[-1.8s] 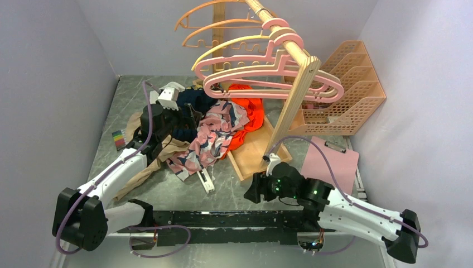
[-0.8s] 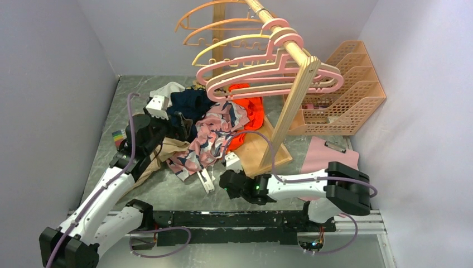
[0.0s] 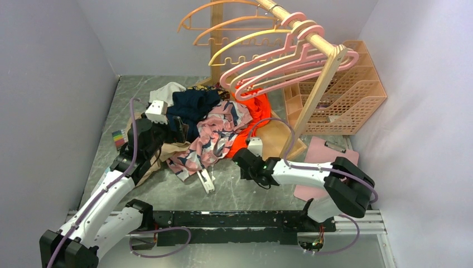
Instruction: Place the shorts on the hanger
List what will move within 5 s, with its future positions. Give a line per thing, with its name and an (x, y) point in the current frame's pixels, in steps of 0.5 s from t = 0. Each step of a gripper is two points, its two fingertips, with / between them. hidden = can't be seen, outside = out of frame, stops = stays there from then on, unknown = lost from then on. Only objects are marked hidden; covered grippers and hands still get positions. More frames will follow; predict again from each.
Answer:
pink patterned shorts: (211, 139) (211, 139) (211, 139) (211, 139) (207, 140) (202, 144) (201, 147) (200, 150) (199, 152) (198, 153) (201, 155)
robot's left gripper: (167, 123)/(187, 126) (160, 125)/(182, 126) (153, 136)/(175, 130) (156, 143)/(176, 137) (151, 129)/(171, 125) (157, 128)/(176, 125) (155, 139)/(174, 134) (160, 145)/(179, 140) (164, 150)/(182, 144) (168, 157)/(184, 148) (168, 165)/(183, 154)
robot's right gripper: (245, 170)/(253, 170) (233, 172)/(247, 166) (205, 159)/(217, 154) (210, 157)/(219, 154) (196, 157)/(196, 157) (188, 179)/(188, 179) (178, 193)/(186, 177) (228, 156)/(241, 150) (227, 151)/(240, 146) (227, 145)/(231, 143) (228, 149)/(228, 149)

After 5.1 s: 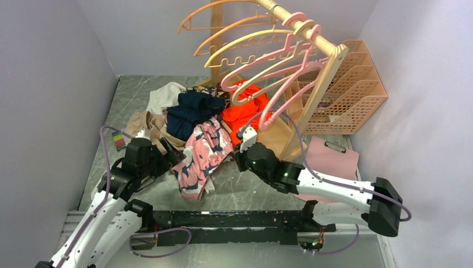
pink patterned shorts: (202, 156) (207, 158) (201, 164) (199, 172) (196, 173) (193, 167) (192, 167) (191, 167) (191, 167) (192, 164) (192, 162)
navy garment: (192, 113) (194, 115) (195, 116) (197, 119) (200, 122) (202, 123) stops
robot's left gripper: (169, 167)/(185, 156) (179, 178)/(193, 171) (181, 184)/(194, 175) (177, 178)/(191, 170) (173, 171)/(188, 164) (165, 153)/(181, 150) (145, 139)/(164, 146) (164, 113)/(180, 137) (184, 116)/(193, 142) (184, 120)/(195, 136) (185, 117)/(195, 132)
robot's right gripper: (232, 153)/(232, 153) (236, 157)/(236, 157) (219, 174)/(220, 174) (220, 197)/(220, 196) (218, 175)/(218, 175) (212, 145)/(212, 145) (208, 113)/(208, 113) (197, 134)/(197, 134) (197, 138)/(197, 137) (195, 133)/(195, 132) (193, 134)/(193, 134)

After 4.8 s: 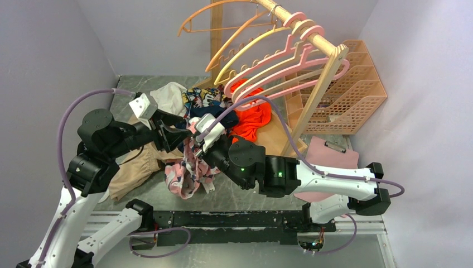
pink patterned shorts: (192, 161) (192, 162) (191, 156) (176, 138) (173, 136) (162, 135) (178, 140) (183, 162) (188, 172) stops
robot's left gripper: (184, 118)/(193, 131) (190, 122)/(196, 133) (185, 119)/(185, 120) (148, 95)/(148, 95) (141, 93)/(141, 93) (128, 91)/(128, 91) (60, 92)/(61, 93) (141, 112)/(141, 112) (158, 134)/(158, 134) (159, 140)/(159, 140) (154, 143)/(154, 143)
robot's right gripper: (193, 134)/(193, 133) (192, 135)/(192, 135) (187, 145)/(205, 126) (189, 162)/(207, 145) (161, 169)/(180, 155) (173, 151)/(173, 151) (203, 92)/(203, 92) (210, 118)/(210, 118) (204, 124)/(205, 123) (202, 140)/(213, 133) (204, 164)/(218, 154)

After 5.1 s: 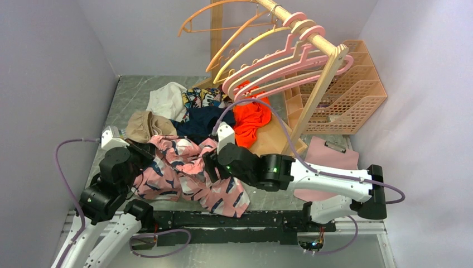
robot's left gripper: (154, 143)/(154, 143) (154, 143)/(155, 143) (154, 143)/(154, 143) (171, 147)/(178, 146) (169, 138)/(188, 144) (171, 142)/(189, 150) (178, 165)/(194, 166) (181, 186)/(190, 183) (176, 124)/(176, 124) (172, 145)/(173, 144) (174, 140)/(174, 140)
robot's right gripper: (205, 167)/(220, 157) (198, 196)/(217, 179) (210, 172)/(213, 171) (231, 153)/(232, 153) (238, 152)/(238, 151) (239, 149)/(240, 149) (234, 147)/(234, 147) (236, 154)/(236, 154) (228, 148)/(228, 148) (230, 154)/(232, 153) (228, 167)/(239, 162)

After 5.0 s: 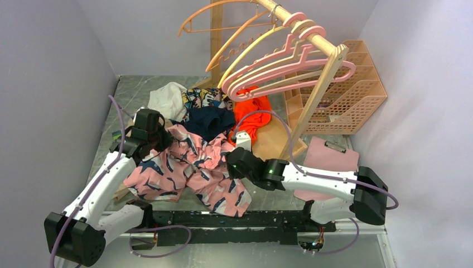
robot's left gripper: (174, 140)/(174, 139) (175, 140)/(175, 140) (168, 140)/(182, 133) (162, 146)/(182, 142) (177, 156)/(196, 159) (180, 158)/(200, 166) (178, 166)/(200, 175) (177, 160)/(195, 165) (174, 158)/(191, 162) (176, 160)/(194, 164) (178, 160)/(190, 163)
robot's right gripper: (228, 167)/(239, 163) (228, 161)/(230, 161) (239, 146)/(240, 146) (246, 143)/(246, 143) (246, 143)/(246, 143) (246, 143)/(247, 143) (246, 143)/(246, 143) (245, 144)/(245, 144) (244, 144)/(244, 144) stops

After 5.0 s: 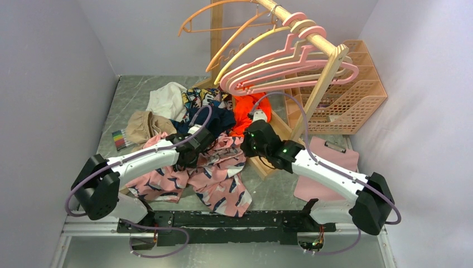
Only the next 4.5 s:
pink patterned shorts: (194, 170) (193, 169) (192, 168) (192, 169) (193, 170) (193, 170) (193, 169) (193, 169) (187, 167) (184, 138)
robot's left gripper: (181, 161)/(187, 162) (180, 136)/(181, 136) (185, 134)/(186, 134) (177, 136)/(197, 137) (175, 153)/(195, 153) (176, 154)/(190, 155) (176, 144)/(187, 143) (182, 141)/(183, 141) (168, 130)/(169, 131) (110, 82)/(111, 83)
robot's right gripper: (242, 146)/(242, 146) (241, 146)/(242, 146) (239, 148)/(240, 148) (240, 149)/(240, 149) (240, 147)/(240, 147) (240, 146)/(240, 146) (239, 149)/(239, 149) (240, 152)/(240, 152) (226, 162)/(226, 161) (233, 71)/(233, 71)

